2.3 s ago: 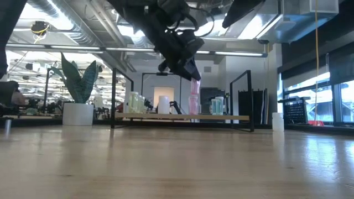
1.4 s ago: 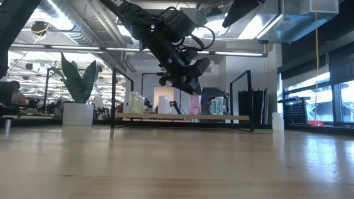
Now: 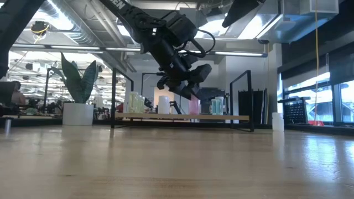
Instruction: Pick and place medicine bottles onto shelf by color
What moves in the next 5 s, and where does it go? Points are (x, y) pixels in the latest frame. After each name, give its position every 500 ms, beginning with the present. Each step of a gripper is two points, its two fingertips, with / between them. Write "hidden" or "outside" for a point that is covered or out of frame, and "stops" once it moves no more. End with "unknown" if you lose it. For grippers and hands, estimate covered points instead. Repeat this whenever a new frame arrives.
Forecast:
left gripper: (191, 99)/(202, 99) (189, 94)/(201, 93) (188, 88)/(200, 86) (181, 49)/(192, 44) (168, 27)/(177, 19) (165, 15)/(169, 3) (162, 15)/(166, 4) (160, 13)/(163, 4) (160, 6)/(163, 0) outside outside
right gripper: (223, 26)/(225, 27) (223, 26)/(225, 27) (223, 26)/(225, 27) (222, 25)/(224, 26) (222, 24)/(223, 25) (208, 18)/(217, 21) outside outside outside outside outside

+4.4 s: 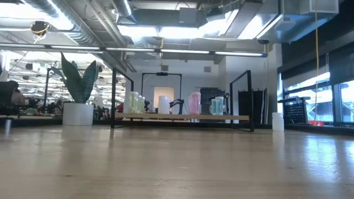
light blue medicine bottle: hidden hidden hidden hidden hidden hidden hidden hidden hidden (313, 33) (261, 41)
right gripper: outside outside outside outside outside outside outside outside outside (300, 25)/(318, 21) (256, 37)/(264, 35)

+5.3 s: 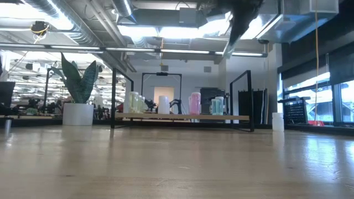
light blue medicine bottle: (230, 45) (224, 81) (223, 100) (222, 103) stops
right gripper: (230, 44)/(232, 44) (224, 79)/(225, 79) (222, 96)/(224, 96) (222, 99)/(223, 99) (220, 101)/(222, 101) (220, 102)/(222, 102) (220, 102)/(222, 102) (220, 102)/(222, 102) (219, 97)/(222, 97) (219, 74)/(221, 73) (225, 37)/(227, 36)

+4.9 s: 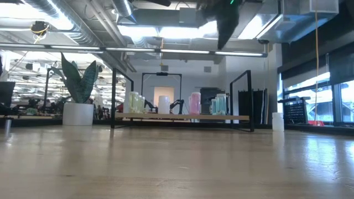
left gripper: (169, 6)/(173, 0) (169, 6)/(173, 0) (169, 6)/(173, 0) (169, 6)/(173, 0) (169, 7)/(173, 0) (169, 9)/(173, 0) (169, 9)/(173, 0) (169, 9)/(173, 0) (169, 10)/(175, 1) stops
right gripper: (219, 49)/(221, 48) (243, 29)/(248, 25) (263, 40)/(269, 37) (272, 61)/(279, 61) (273, 79)/(281, 79) (272, 86)/(281, 86) (270, 86)/(280, 86) (273, 86)/(284, 87) (274, 95)/(284, 94) (275, 104)/(284, 102) (275, 111)/(284, 108)

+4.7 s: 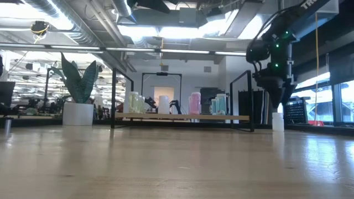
white medicine bottle: (278, 122) (278, 122) (278, 122) (278, 122) (282, 120) (291, 113) (272, 101) (253, 89) (233, 83) (223, 107) (224, 114)
left gripper: (169, 13)/(177, 3) (169, 13)/(177, 3) (169, 13)/(177, 3) (169, 13)/(177, 3) (169, 13)/(177, 3) (168, 13)/(176, 4) (164, 16)/(171, 8) (161, 20)/(166, 11) (155, 22)/(159, 15) (151, 15)/(153, 5) (151, 15)/(153, 5)
right gripper: (275, 108)/(284, 106) (275, 113)/(284, 110) (275, 118)/(283, 114) (275, 118)/(282, 115) (280, 117)/(284, 115) (289, 108)/(292, 107) (270, 95)/(274, 94) (250, 82)/(256, 82) (231, 75)/(236, 76) (221, 99)/(227, 100) (220, 106)/(227, 107)

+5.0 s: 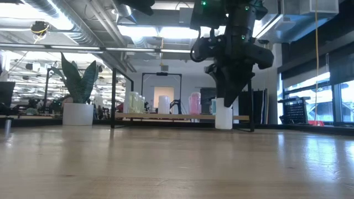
white medicine bottle: (224, 114) (221, 116) (218, 117) (218, 121) (216, 121) stops
left gripper: (151, 15)/(153, 5) (151, 15)/(153, 5) (151, 15)/(153, 5) (152, 14)/(153, 4) (152, 14)/(153, 4) (153, 15)/(155, 6) (162, 21)/(166, 13) (170, 27)/(176, 19) (189, 60)/(196, 55) (204, 82)/(211, 78) (209, 86)/(215, 82)
right gripper: (220, 106)/(227, 107) (218, 108)/(224, 108) (215, 109)/(221, 110) (215, 114)/(221, 115) (214, 114)/(221, 115) (216, 105)/(227, 106) (222, 62)/(230, 62) (227, 20)/(234, 18) (231, 15)/(238, 13) (232, 11)/(240, 10) (232, 11)/(239, 8)

